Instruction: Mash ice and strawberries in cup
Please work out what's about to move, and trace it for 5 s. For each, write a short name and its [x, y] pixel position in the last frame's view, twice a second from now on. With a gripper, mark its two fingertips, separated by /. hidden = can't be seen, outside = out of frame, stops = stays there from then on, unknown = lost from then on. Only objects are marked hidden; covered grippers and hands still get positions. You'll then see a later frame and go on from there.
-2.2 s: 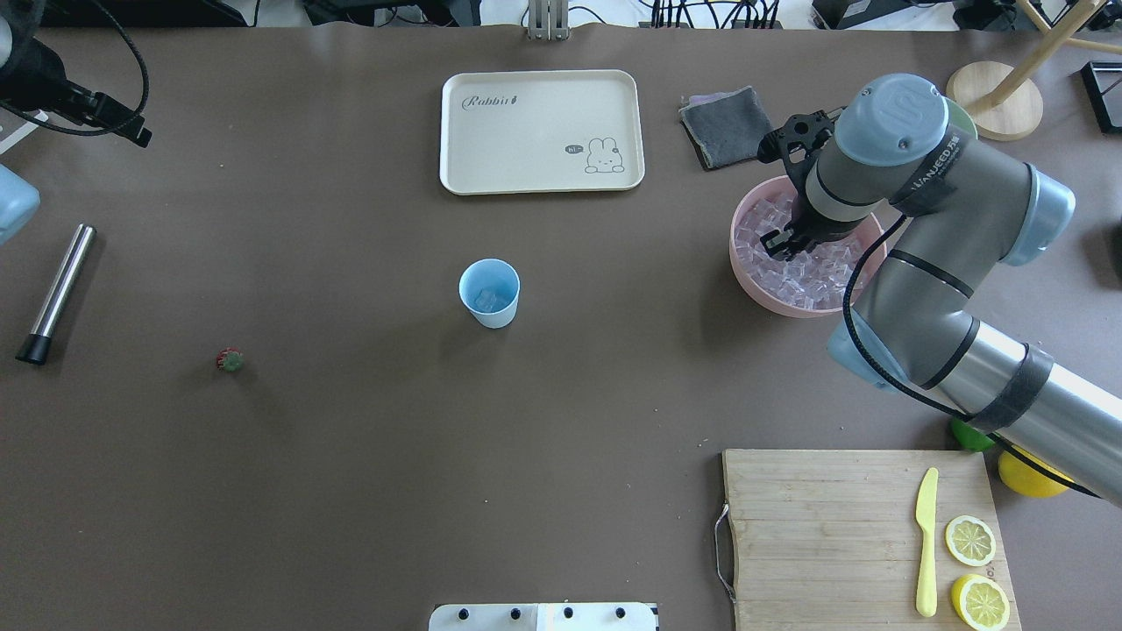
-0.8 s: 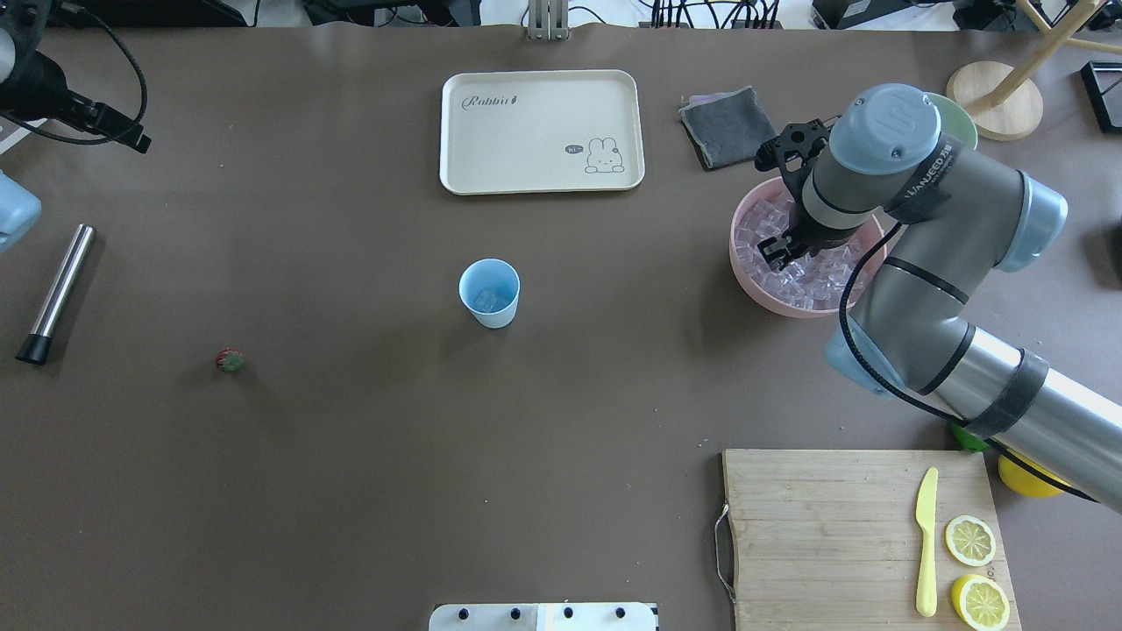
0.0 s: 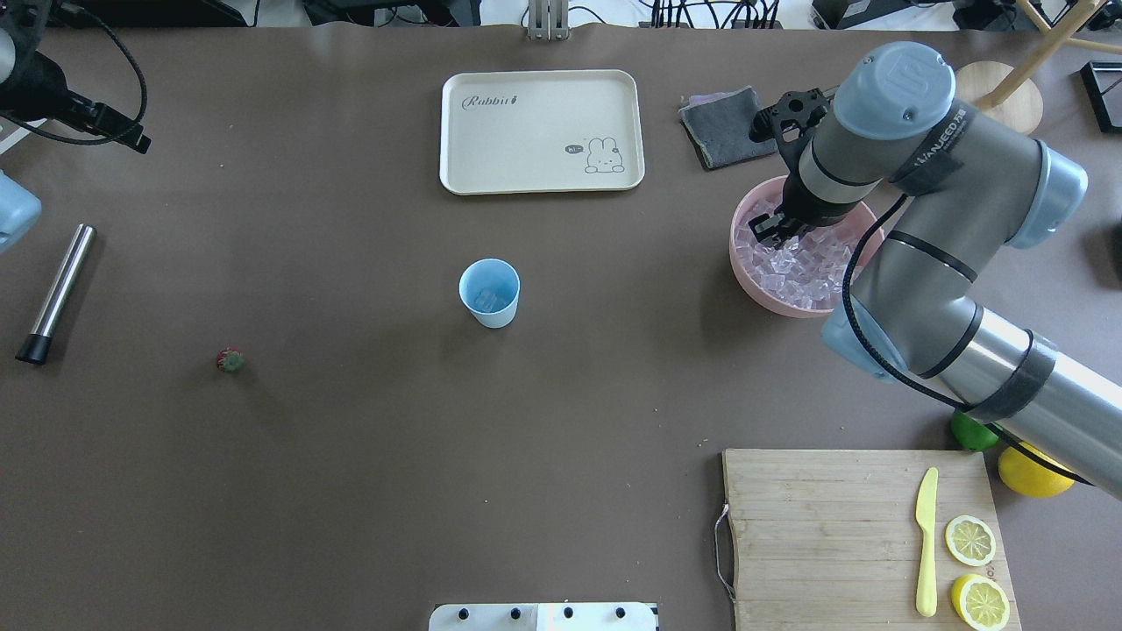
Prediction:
clear ice cube: [768, 235] [645, 238] [522, 254] hidden hidden hidden [489, 300] stops
robot's left gripper: [87, 125]/[144, 146] [88, 125]/[145, 146] [88, 124]/[145, 146] [95, 131]/[153, 150] [104, 133]/[161, 151] [105, 131]/[162, 151] [118, 154]/[174, 175] [176, 241]/[231, 255] [192, 255]/[249, 271] [189, 296]/[245, 314] [192, 327]/[248, 343]
robot's right gripper: [774, 241]/[789, 235] [677, 209]/[694, 205] [507, 249]/[526, 248] [480, 254]/[497, 254] [480, 267]/[498, 266] [477, 277]/[504, 276] [551, 209]/[619, 208] [820, 114]/[894, 98] [1071, 136]/outside outside outside

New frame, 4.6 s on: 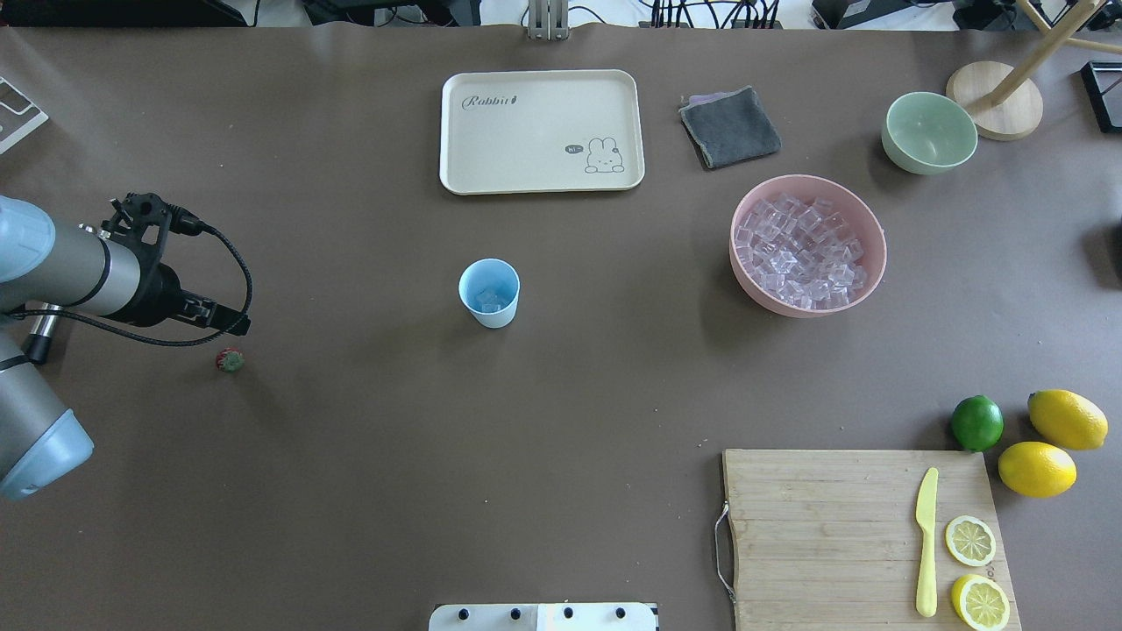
small strawberry: [230, 361] [230, 361] [230, 361] hidden hidden hidden hidden hidden hidden [438, 265] [496, 255]
robot's left gripper: [190, 306]/[245, 325] [192, 331]/[249, 346] [204, 353]/[263, 361] [195, 355]/[254, 362] [192, 351]/[253, 359] [197, 349]/[249, 356] [216, 357]/[255, 362] [233, 361]/[258, 364] [280, 332]/[306, 335] [430, 265]/[459, 266] [472, 260]/[499, 259]

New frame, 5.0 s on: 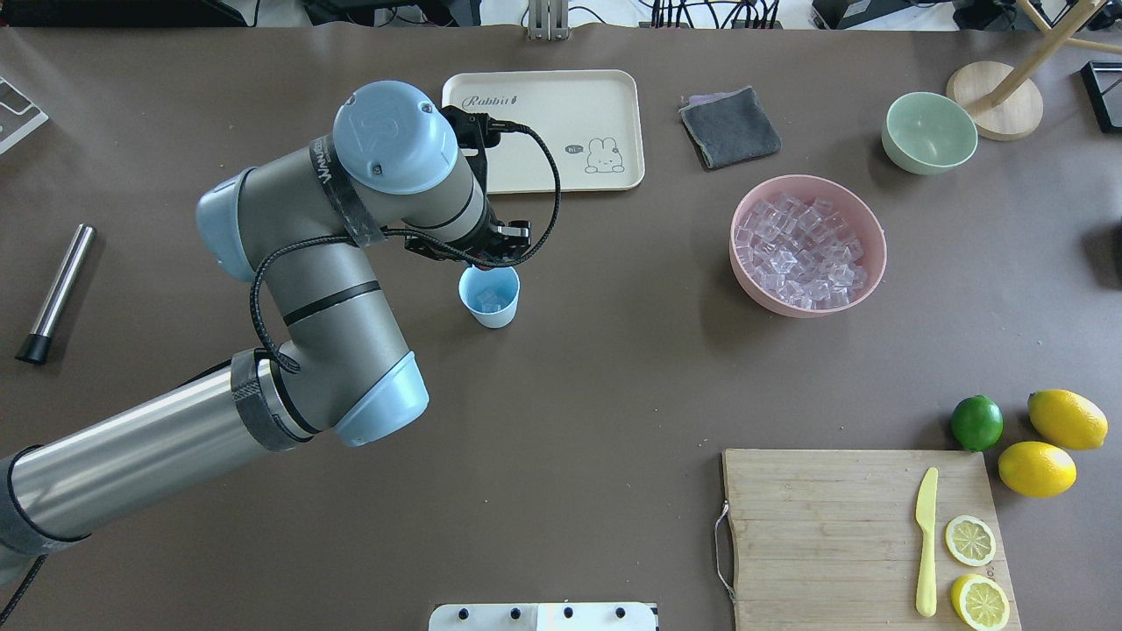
small strawberry: [498, 254] [499, 281] [500, 294] stops
robot's left gripper: [472, 260]/[500, 260] [484, 281]/[511, 282] [472, 279]/[507, 280] [363, 228]/[433, 231] [96, 144]/[171, 158] outside/[57, 172] [2, 196]/[64, 202] [33, 217]/[93, 222] [36, 232]/[95, 237] [44, 246]/[102, 252] [42, 251]/[100, 258]

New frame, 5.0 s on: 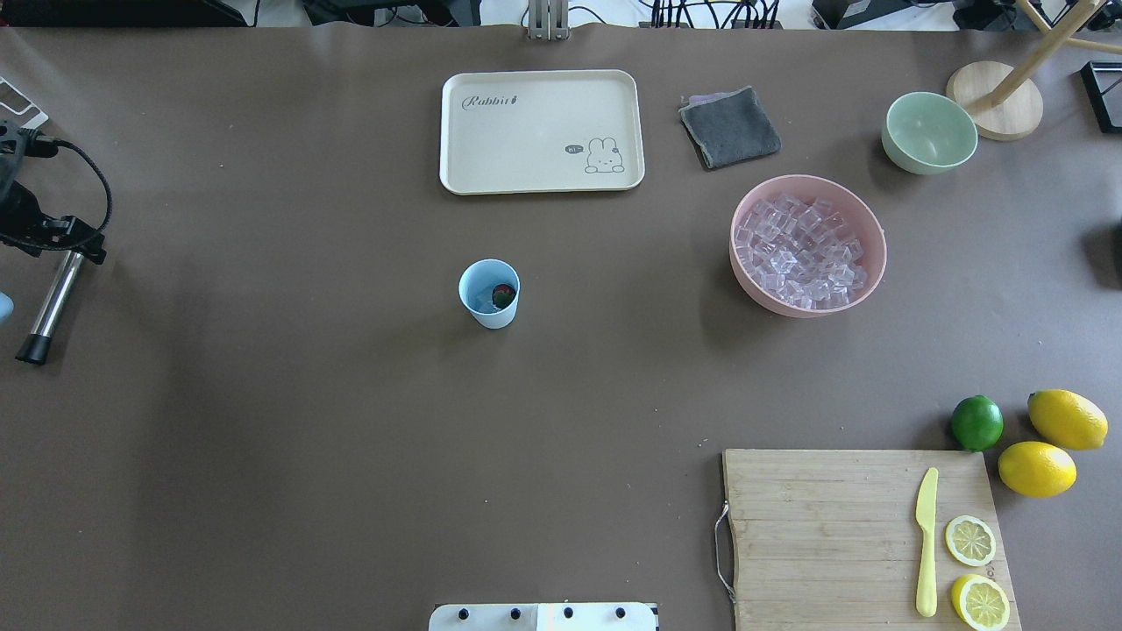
steel muddler with black tip: [56, 294] [58, 293] [72, 284] [132, 216] [240, 142] [355, 124] [469, 140] [493, 160] [494, 192] [496, 220] [498, 184]
robot's left gripper: [42, 251]/[100, 258] [61, 257]/[101, 262] [87, 247]/[104, 250] [141, 178]/[158, 180] [235, 70]/[254, 71] [380, 81]/[402, 84] [466, 89]/[490, 92] [495, 85]/[521, 90] [484, 142]/[509, 147] [490, 170]/[513, 176] [490, 130]/[515, 136]

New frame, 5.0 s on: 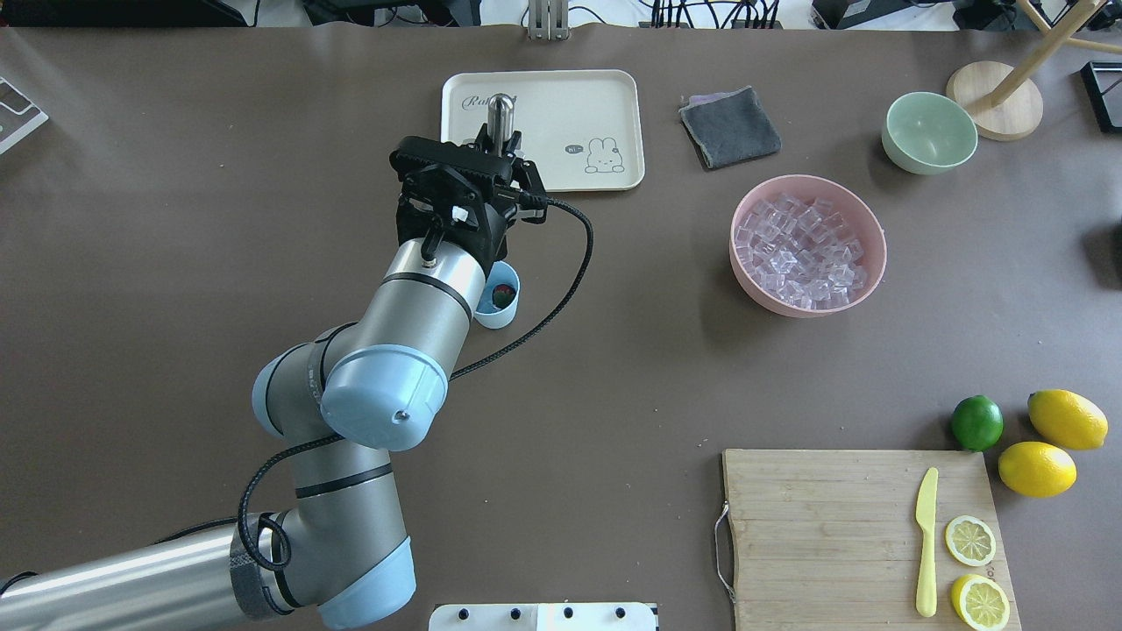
steel muddler with black tip: [498, 182] [495, 197] [495, 214] [501, 224] [495, 189] [489, 182] [486, 211] [487, 214] [488, 224] [484, 209] [432, 152]
robot's left gripper: [490, 130]/[514, 136] [484, 147]/[507, 154] [489, 168]/[511, 175] [494, 180]/[516, 187] [488, 124]/[511, 131] [490, 136]/[512, 143] [482, 165]/[503, 172] [486, 167]/[507, 174] [485, 183]/[506, 189] [486, 169]/[508, 176] [427, 94]/[450, 101]

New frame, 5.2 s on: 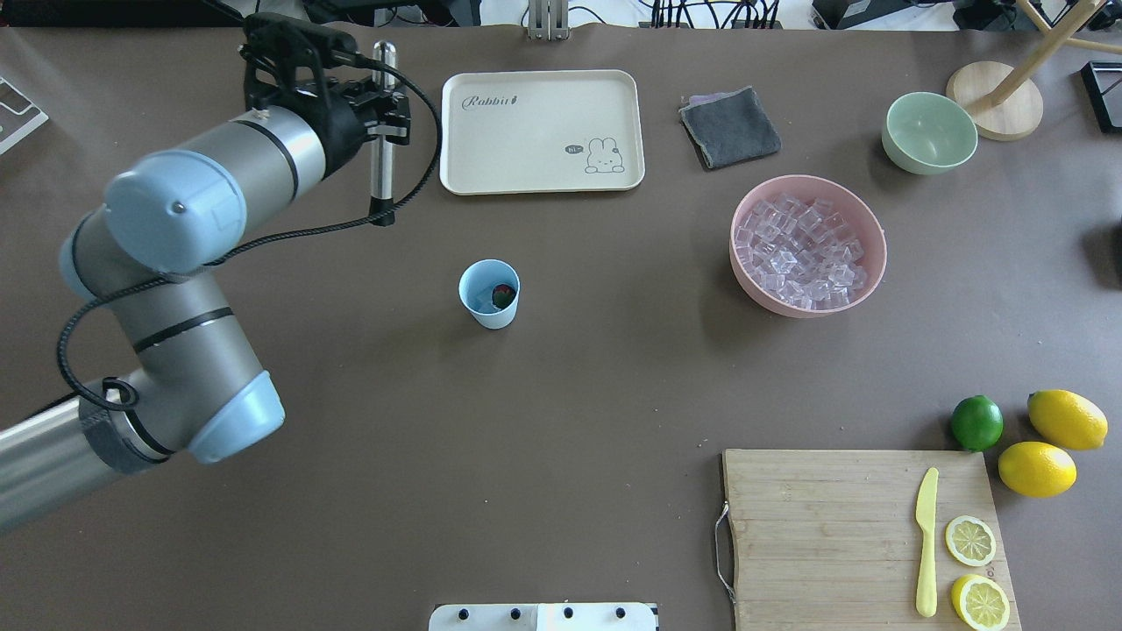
steel muddler with black tip: [384, 135] [194, 170] [50, 215] [35, 242] [36, 265] [56, 277] stops
robot's left gripper: [374, 83]/[396, 89] [191, 119]/[211, 123] [58, 174]/[76, 177] [37, 211]/[56, 214] [32, 219]/[56, 222] [8, 188]/[66, 193] outside outside outside outside outside

